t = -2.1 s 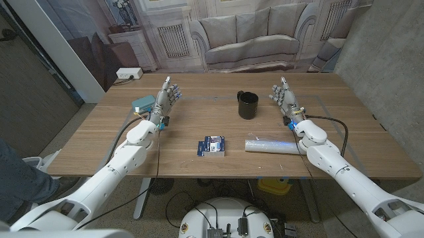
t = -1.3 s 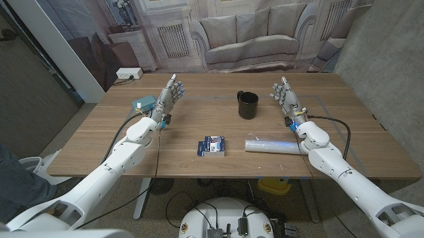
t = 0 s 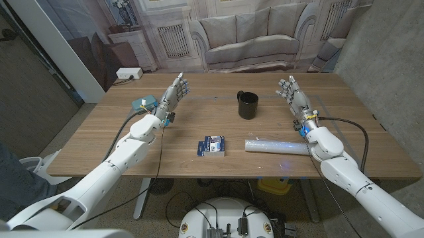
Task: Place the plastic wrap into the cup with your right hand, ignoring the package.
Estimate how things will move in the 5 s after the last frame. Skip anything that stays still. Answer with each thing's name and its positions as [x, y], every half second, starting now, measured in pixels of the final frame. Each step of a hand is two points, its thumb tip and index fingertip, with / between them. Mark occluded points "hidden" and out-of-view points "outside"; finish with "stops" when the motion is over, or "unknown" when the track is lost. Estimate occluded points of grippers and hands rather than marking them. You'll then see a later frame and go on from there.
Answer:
right robot hand: [291, 76]/[282, 80] [293, 77]/[283, 80] [295, 79]/[285, 81] [299, 81]/[288, 82] [302, 84]/[290, 85] [304, 89]/[292, 88] [306, 93]/[294, 91] [305, 98]/[295, 95] [301, 103]/[295, 98] [294, 108]/[292, 101] [285, 113]/[287, 104]

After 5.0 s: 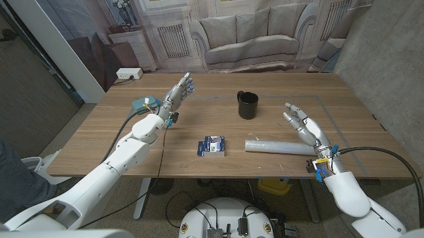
right robot hand: [284, 114]/[286, 104] [276, 119]/[282, 105] [274, 122]/[282, 107] [271, 127]/[281, 110] [269, 132]/[279, 113] [268, 136]/[277, 115] [266, 141]/[276, 117] [267, 144]/[276, 121] [267, 147]/[276, 124] [268, 149]/[276, 127] [269, 152]/[277, 131]

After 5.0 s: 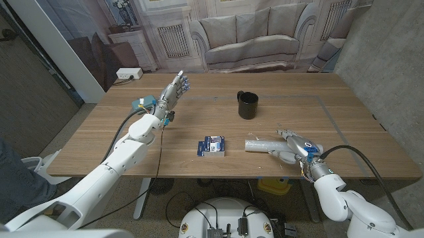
plastic wrap roll: [284, 147] [284, 147] [284, 147] [284, 146] [285, 145] [286, 143] [287, 143] [288, 136] [288, 130] [288, 124] [287, 118]
right robot hand: [269, 152]/[277, 131] [270, 153]/[277, 133] [271, 154]/[279, 135] [273, 152]/[278, 135] [275, 150]/[277, 134] [276, 147]/[277, 134] [277, 146]/[279, 132] [277, 140]/[279, 126] [278, 133]/[282, 119] [280, 126]/[285, 112] [279, 120]/[285, 106]

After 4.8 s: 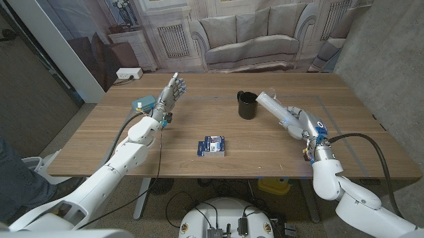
plastic wrap roll: [288, 120] [286, 113] [286, 109] [286, 106] [282, 100] [278, 94] [274, 86] [271, 78] [268, 70] [264, 64] [259, 60]
right robot hand: [280, 122]/[286, 108] [278, 116]/[284, 101] [277, 111]/[285, 97] [277, 107]/[286, 94] [275, 101]/[285, 90] [272, 94]/[283, 85] [269, 87]/[279, 78] [267, 80]/[277, 70] [264, 72]/[274, 63] [260, 67]/[270, 58] [255, 63]/[265, 54]

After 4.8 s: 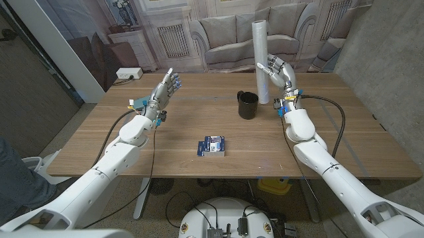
plastic wrap roll: [261, 61] [255, 59] [252, 58] [249, 58] [248, 60] [248, 63] [249, 67] [249, 70] [250, 73] [250, 76] [249, 78]
right robot hand: [258, 64]/[268, 56] [252, 61]/[262, 53] [249, 61]/[259, 53] [246, 60]/[256, 52] [245, 61]/[254, 54] [245, 64]/[254, 58] [246, 68]/[254, 61] [246, 71]/[255, 64] [247, 74]/[255, 67] [247, 76]/[255, 70] [246, 77]/[254, 71]

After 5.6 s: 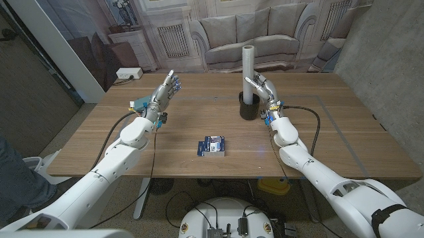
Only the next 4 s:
right robot hand: [246, 78]/[253, 72] [245, 80]/[252, 72] [247, 78]/[252, 71] [248, 76]/[252, 70] [250, 71]/[252, 67] [251, 66]/[251, 63] [255, 61]/[250, 59] [260, 55]/[253, 56] [263, 52]/[255, 54]

